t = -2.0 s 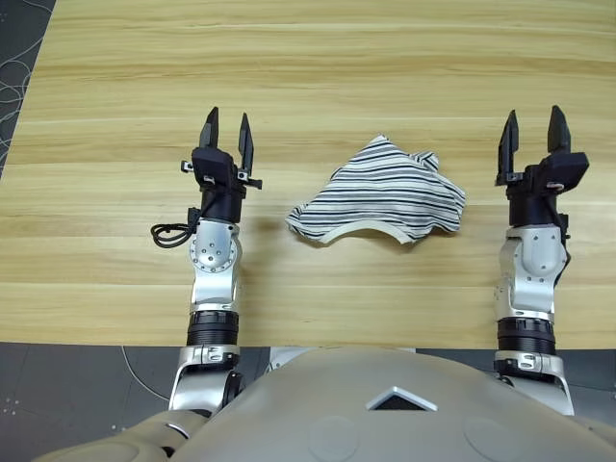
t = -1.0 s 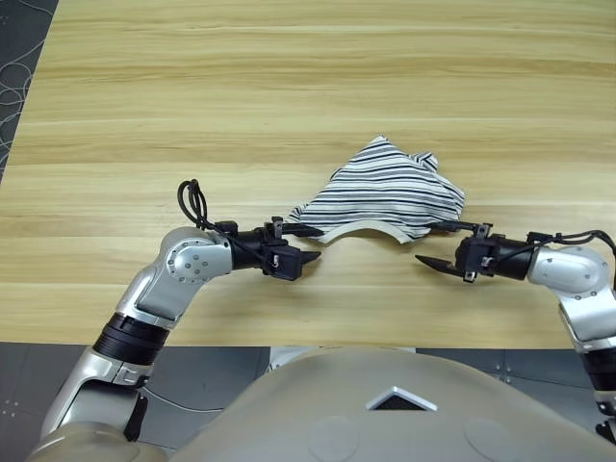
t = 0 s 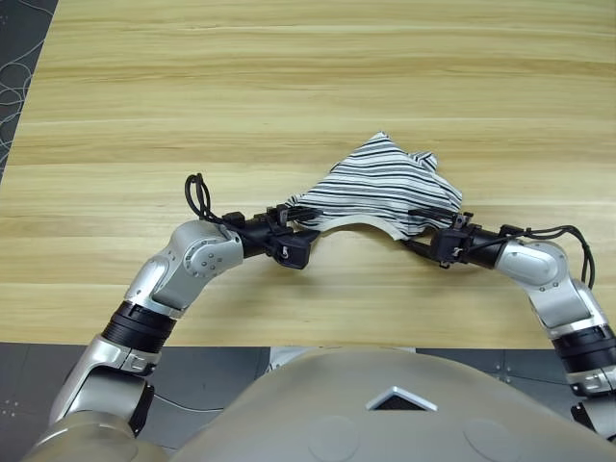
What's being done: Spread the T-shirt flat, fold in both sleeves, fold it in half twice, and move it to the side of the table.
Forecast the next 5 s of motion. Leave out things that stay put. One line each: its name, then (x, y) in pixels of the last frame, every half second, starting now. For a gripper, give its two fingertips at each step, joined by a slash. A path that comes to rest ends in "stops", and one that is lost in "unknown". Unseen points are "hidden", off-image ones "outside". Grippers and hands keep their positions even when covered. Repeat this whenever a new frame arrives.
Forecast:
black and white striped T-shirt: (379, 191) (379, 186) (378, 181) (377, 176) (365, 199) (353, 222) (346, 208) (353, 185) (341, 170) (328, 164) (328, 162)
left gripper: (323, 212)/(321, 232) (320, 192)/(318, 208) (317, 173)/(316, 183) (314, 154)/(314, 159) (262, 162)/(258, 174) (210, 171)/(201, 188) (190, 123)/(186, 137) (222, 98)/(221, 106) (229, 103)/(232, 108) (183, 95)/(199, 99) (191, 97)/(213, 103)
right gripper: (399, 240)/(408, 213) (416, 213)/(423, 193) (433, 187)/(438, 172) (450, 161)/(452, 152) (482, 172)/(482, 161) (513, 182)/(511, 170) (488, 167)/(488, 155) (445, 136)/(447, 128) (433, 112)/(440, 104) (415, 83)/(439, 57) (394, 95)/(425, 59)

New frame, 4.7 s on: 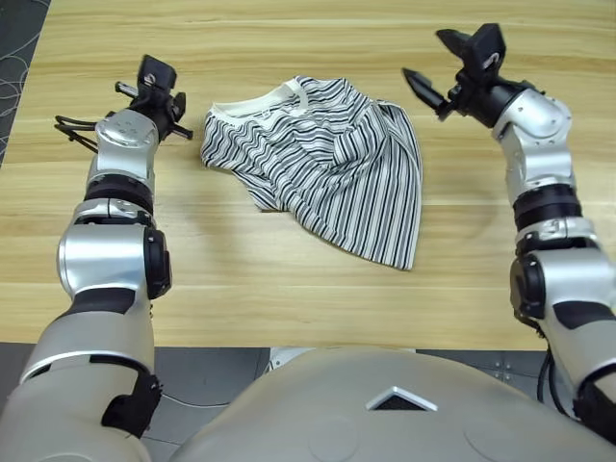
black and white striped T-shirt: (327, 164) (329, 162) (331, 160) (335, 156) (341, 152) (334, 153) (340, 152) (377, 143) (401, 136) (406, 133) (415, 130)
left gripper: (158, 90)/(182, 94) (213, 102)/(234, 110) (268, 113)/(286, 125) (272, 114)/(289, 125) (241, 109)/(259, 116) (227, 96)/(246, 101) (227, 84)/(247, 89) (230, 81)/(253, 85) (258, 98)/(277, 106) (322, 145)/(326, 164) (320, 155)/(325, 172)
right gripper: (402, 68)/(436, 32) (389, 112)/(417, 78) (375, 157)/(398, 124) (388, 175)/(409, 143) (420, 175)/(440, 145) (424, 135)/(448, 111) (430, 98)/(459, 82) (466, 104)/(497, 95) (452, 113)/(483, 99) (364, 125)/(393, 92) (376, 118)/(406, 93)

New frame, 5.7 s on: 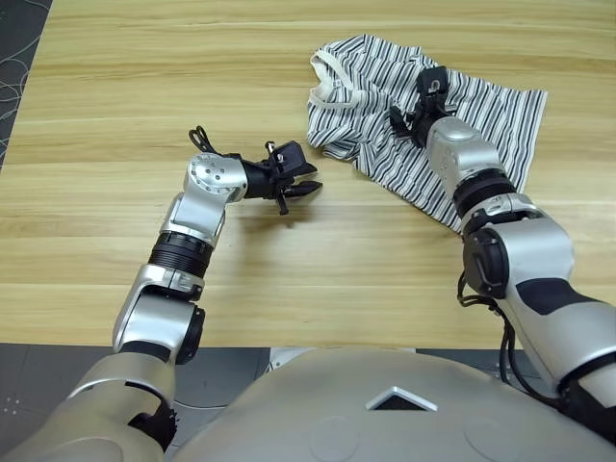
black and white striped T-shirt: (427, 126) (426, 126) (425, 126) (424, 128) (423, 130) (421, 133) (417, 137) (407, 151) (405, 153) (374, 148) (344, 145)
left gripper: (317, 169)/(322, 185) (299, 147)/(308, 162) (295, 132)/(306, 144) (300, 117)/(312, 129) (303, 107)/(316, 117) (267, 95)/(284, 104) (261, 82)/(279, 90) (261, 73)/(278, 82) (314, 130)/(324, 142) (292, 146)/(301, 159) (261, 122)/(270, 138)
right gripper: (393, 108)/(423, 94) (374, 106)/(404, 89) (360, 101)/(390, 81) (337, 111)/(365, 78) (332, 142)/(357, 107) (324, 164)/(344, 133) (322, 191)/(330, 151) (316, 187)/(331, 149) (392, 105)/(423, 80) (426, 46)/(464, 27) (401, 79)/(434, 55)

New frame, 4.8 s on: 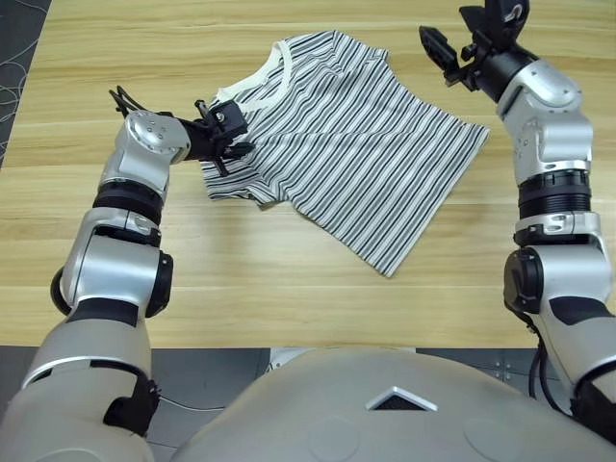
black and white striped T-shirt: (344, 143) (347, 146) (359, 156) (346, 193) (346, 193) (353, 187) (393, 162) (395, 160) (394, 161) (390, 163) (378, 171)
left gripper: (244, 133)/(255, 146) (271, 89)/(280, 104) (245, 0)/(260, 0) (250, 1)/(266, 4) (263, 3)/(277, 20) (283, 1)/(297, 20) (286, 5)/(300, 25) (289, 56)/(302, 68) (352, 199)/(359, 212) (338, 252)/(340, 269) (283, 184)/(289, 197)
right gripper: (421, 27)/(460, 9) (389, 136)/(416, 108) (412, 176)/(435, 153) (381, 250)/(393, 219) (386, 169)/(394, 146) (367, 131)/(392, 109) (428, 100)/(456, 90) (463, 72)/(495, 69) (451, 15)/(490, 13) (466, 0)/(506, 0) (475, 0)/(516, 0)

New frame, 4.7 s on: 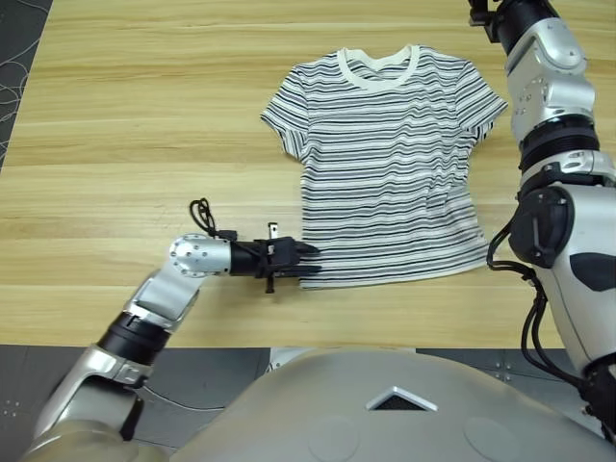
black and white striped T-shirt: (387, 165) (372, 176) (356, 187) stops
left gripper: (320, 251)/(321, 269) (258, 139)/(268, 149) (196, 27)/(214, 29) (268, 111)/(284, 116) (241, 94)/(266, 94) (239, 101)/(262, 102) (243, 106)/(255, 106) (249, 94)/(256, 94) (281, 93)/(286, 94) (304, 97)/(309, 99) (316, 100)/(321, 102)
right gripper: (473, 0)/(513, 0) (477, 0)/(518, 0) (482, 0)/(524, 0) (487, 33)/(534, 30) (492, 31)/(540, 28) (497, 17)/(550, 14) (502, 8)/(557, 6) (505, 7)/(559, 6) (501, 8)/(554, 8) (495, 11)/(546, 10) (490, 14)/(541, 12)

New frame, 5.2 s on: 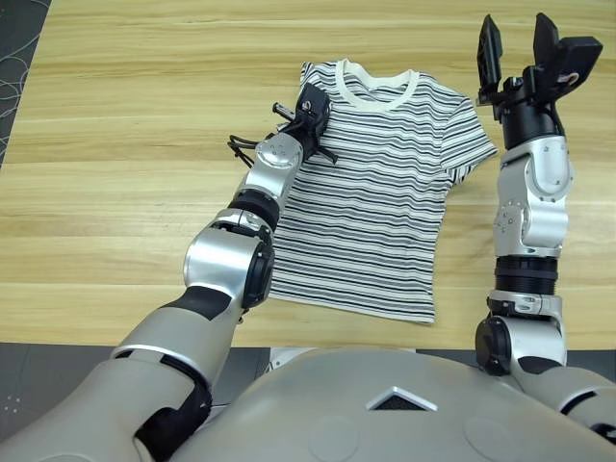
left gripper: (322, 102)/(327, 104) (331, 89)/(345, 94) (339, 76)/(363, 83) (311, 53)/(338, 61) (259, 24)/(285, 31) (233, 8)/(261, 12) (226, 0)/(257, 0) stops
right gripper: (488, 14)/(540, 13) (486, 14)/(537, 13) (483, 14)/(534, 13) (479, 48)/(518, 47) (474, 105)/(493, 104) (473, 132)/(483, 131) (476, 141)/(483, 139) (464, 134)/(469, 132) (439, 129)/(444, 127) (417, 129)/(431, 126) (400, 131)/(423, 125)

